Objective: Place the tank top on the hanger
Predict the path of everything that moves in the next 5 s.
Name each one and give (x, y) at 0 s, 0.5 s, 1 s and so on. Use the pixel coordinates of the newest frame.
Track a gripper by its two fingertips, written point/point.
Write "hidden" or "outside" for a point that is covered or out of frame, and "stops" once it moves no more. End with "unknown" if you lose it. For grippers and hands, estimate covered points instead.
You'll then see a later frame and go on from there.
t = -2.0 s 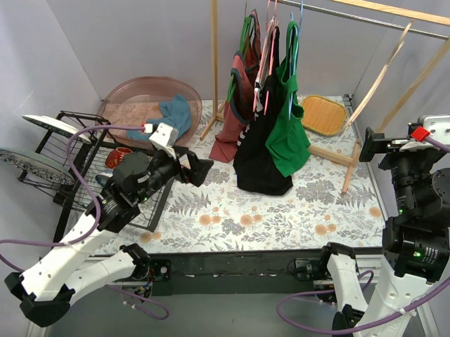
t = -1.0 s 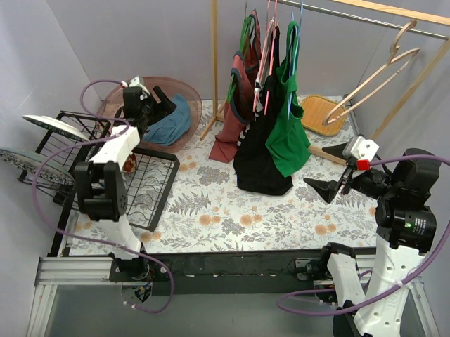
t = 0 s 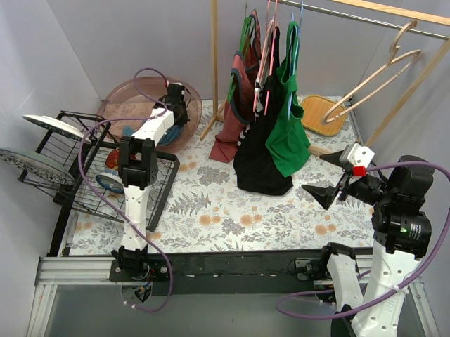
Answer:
blue tank top: (162, 124) (184, 77) (180, 108) (213, 149) (238, 189) (233, 216) (232, 219) (232, 219) (234, 215) (254, 212) (274, 213)
robot's left gripper: (180, 122)/(182, 122) (158, 41)/(160, 40) (172, 39)/(174, 39) (210, 104)/(210, 105) (240, 167)/(241, 168) (189, 174)/(207, 170) (185, 201)/(203, 199) (177, 206)/(196, 200) (174, 207)/(193, 199) (190, 217)/(206, 211) (207, 225)/(227, 226)
robot's right gripper: (302, 183)/(319, 155) (303, 185)/(321, 159) (304, 185)/(324, 159) (302, 192)/(319, 166) (301, 197)/(318, 172) (296, 216)/(304, 189) (267, 242)/(259, 220) (240, 255)/(230, 234) (240, 230)/(240, 230) (295, 196)/(295, 196) (305, 198)/(314, 185)

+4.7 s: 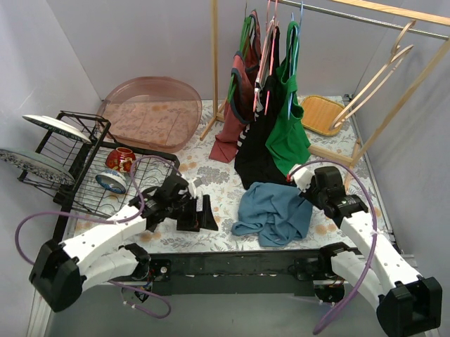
blue tank top: (273, 213) (274, 213) (275, 213) (269, 212) (260, 205) (254, 207) (251, 213) stops
robot's left gripper: (199, 229)/(217, 227) (221, 232)/(240, 237) (233, 235)/(239, 236) (225, 221)/(227, 221) (204, 192)/(206, 191) (206, 193)/(207, 193) (201, 196)/(214, 192) (192, 187)/(208, 190) (191, 185)/(207, 188) (188, 183)/(205, 187) (188, 186)/(205, 190)
robot's right gripper: (316, 194)/(316, 194) (291, 211)/(295, 191) (276, 256)/(267, 241) (275, 244)/(275, 244) (290, 189)/(290, 189) (297, 196)/(297, 196) (298, 203)/(300, 192) (315, 152)/(330, 138) (363, 102)/(398, 108) (355, 83)/(380, 96) (364, 86)/(378, 95)

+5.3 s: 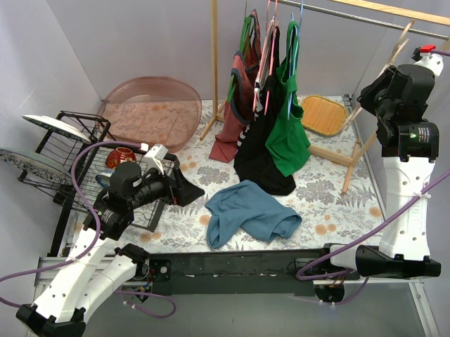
beige hanger: (377, 81) (372, 76) (373, 77) (377, 80) (385, 76) (395, 70) (387, 74) (356, 93) (338, 103) (294, 141) (272, 176)
robot's left gripper: (187, 187)/(204, 190) (187, 187)/(204, 190) (187, 187)/(204, 190) (187, 187)/(204, 190) (188, 186)/(205, 189) (188, 186)/(205, 189) (189, 187)/(206, 191) (192, 190)/(209, 193) (195, 198)/(212, 199) (200, 211)/(219, 214) (199, 231)/(213, 230)
robot's right gripper: (366, 90)/(371, 93) (371, 92)/(371, 92) (374, 92)/(374, 92) (375, 93)/(375, 93) (385, 100)/(385, 100) (396, 94)/(396, 94) (396, 93)/(396, 93) (365, 116)/(365, 116) (366, 148)/(366, 148) (314, 173)/(314, 173) (304, 184)/(304, 184)

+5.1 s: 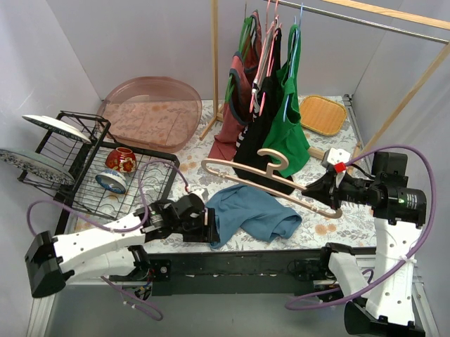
blue tank top: (250, 213) (251, 213) (250, 213) (247, 211) (244, 210) (244, 210) (245, 209) (244, 208) (239, 207) (231, 207) (229, 210)
beige hanger: (272, 184) (279, 191) (285, 192) (282, 193) (274, 205) (275, 204) (267, 198) (253, 193) (244, 187) (242, 182) (236, 183)
robot's left gripper: (204, 239)/(219, 239) (211, 237)/(222, 238) (215, 218)/(217, 218) (196, 191)/(198, 190) (197, 187)/(198, 187) (198, 183)/(199, 183) (202, 180)/(202, 179) (201, 175)/(201, 175) (177, 146)/(192, 148) (211, 154)/(217, 182) (241, 182)/(241, 184)
robot's right gripper: (302, 189)/(302, 189) (305, 194)/(305, 194) (308, 198)/(308, 198) (308, 195)/(308, 195) (299, 207)/(299, 207) (299, 209)/(299, 209) (293, 194)/(293, 194) (279, 196)/(279, 196) (276, 190)/(276, 190) (276, 185)/(276, 185) (276, 185)/(276, 185)

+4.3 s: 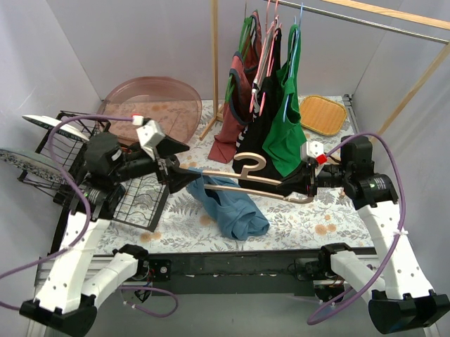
blue tank top: (231, 206) (230, 209) (228, 211) (225, 213) (223, 215) (222, 214) (222, 213) (229, 211) (234, 207) stops
beige hanger: (244, 181) (238, 183) (231, 185) (224, 186) (224, 187) (220, 190) (215, 194) (213, 200) (212, 204) (213, 207) (218, 209)
robot's left gripper: (190, 148)/(202, 173) (241, 177)/(241, 183) (234, 183)/(235, 185) (227, 179)/(228, 181) (226, 180)/(227, 181) (222, 181)/(223, 183) (214, 187)/(216, 188) (211, 192)/(213, 194) (210, 196)/(211, 197) (213, 202)/(215, 204) (220, 205)/(221, 206)
robot's right gripper: (276, 183)/(276, 183) (276, 186)/(276, 186) (277, 188)/(280, 169) (277, 213)/(275, 192) (251, 227)/(243, 206) (244, 212)/(243, 211) (267, 193)/(267, 193) (291, 184)/(291, 184) (294, 170)/(294, 170) (293, 167)/(293, 167) (279, 168)/(279, 168)

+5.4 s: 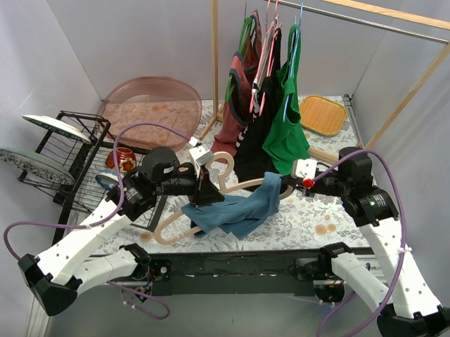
blue tank top: (236, 209) (240, 209) (243, 209) (242, 211) (248, 213) (270, 207) (284, 201) (298, 189) (319, 160) (340, 110) (346, 102)
beige hanger: (223, 203) (229, 200) (235, 195) (240, 195) (254, 192) (287, 192) (309, 186) (329, 167) (348, 125) (367, 74) (373, 66)
robot's left gripper: (224, 196)/(225, 198) (228, 197)/(228, 199) (234, 190)/(234, 192) (238, 191)/(239, 193) (240, 182)/(242, 194) (207, 162)/(217, 188) (200, 171)/(213, 194) (199, 174)/(212, 197) (196, 180)/(208, 203) (198, 181)/(210, 204) (199, 182)/(211, 205)
robot's right gripper: (279, 179)/(279, 178) (286, 185)/(293, 154) (285, 200)/(287, 177) (277, 200)/(276, 192) (284, 199)/(284, 198) (311, 209)/(312, 208) (327, 201)/(329, 200) (342, 197)/(343, 196) (362, 153)/(364, 153) (381, 97)/(383, 96) (385, 93)/(387, 92)

